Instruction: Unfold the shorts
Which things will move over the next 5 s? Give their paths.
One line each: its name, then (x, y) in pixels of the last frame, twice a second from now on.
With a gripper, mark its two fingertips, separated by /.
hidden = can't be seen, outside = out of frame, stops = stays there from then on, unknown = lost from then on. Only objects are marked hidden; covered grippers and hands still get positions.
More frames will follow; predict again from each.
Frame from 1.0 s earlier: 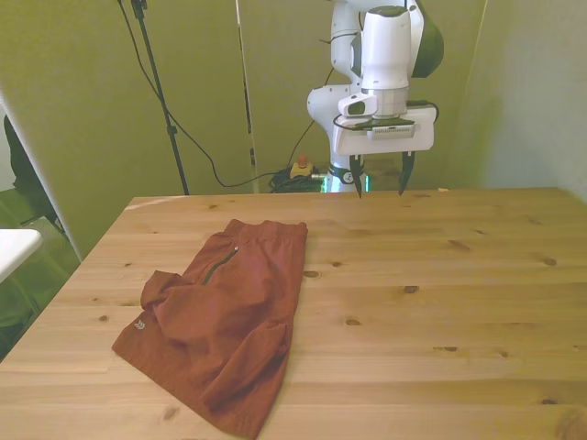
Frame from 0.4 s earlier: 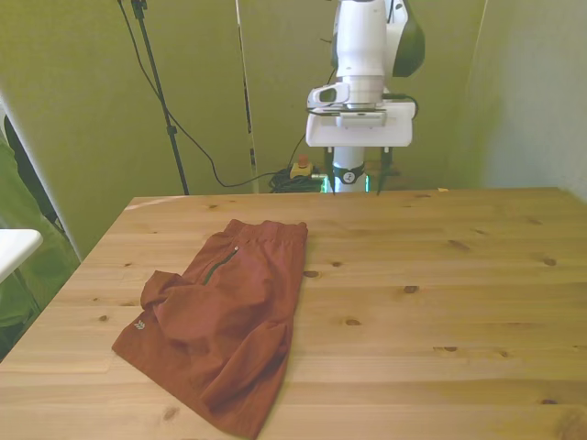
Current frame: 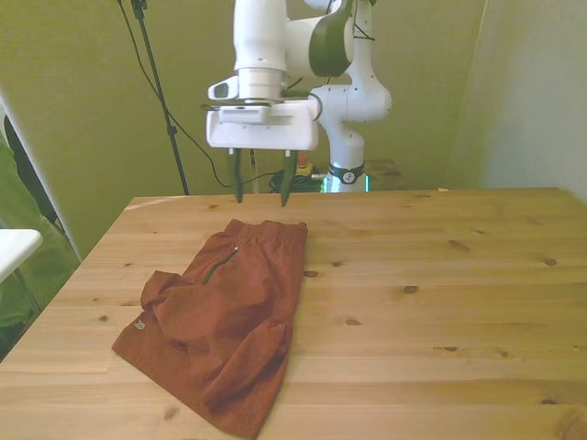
rust-red shorts: (224, 325) (224, 325) (224, 325) (224, 325) (224, 325) (225, 325) (225, 325) (242, 323) (281, 331) (283, 334) (283, 336)
gripper: (244, 198)/(283, 202) (160, 238)/(190, 248) (151, 290)/(178, 302) (155, 303)/(180, 315) (160, 307)/(179, 315) (167, 309)/(176, 312) (188, 289)/(189, 289) (327, 271)/(327, 271) (428, 309)/(428, 309) (439, 307)/(448, 308) (362, 242)/(392, 243)

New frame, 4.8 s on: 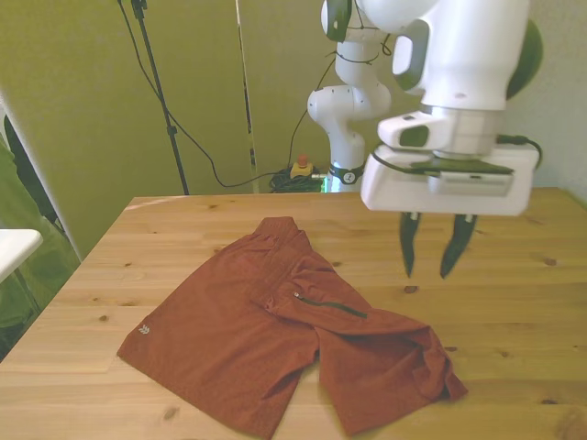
rust-red shorts: (283, 336) (283, 336) (283, 336) (283, 336) (282, 336) (281, 337) (284, 335) (306, 323) (327, 310) (338, 302) (343, 297)
gripper: (414, 272)/(439, 273) (293, 239)/(331, 239) (245, 270)/(290, 267) (236, 290)/(280, 283) (238, 298)/(280, 290) (249, 298)/(274, 293) (260, 293)/(265, 292) (305, 261)/(305, 261) (399, 225)/(399, 225) (395, 214)/(395, 214) (401, 198)/(407, 196)

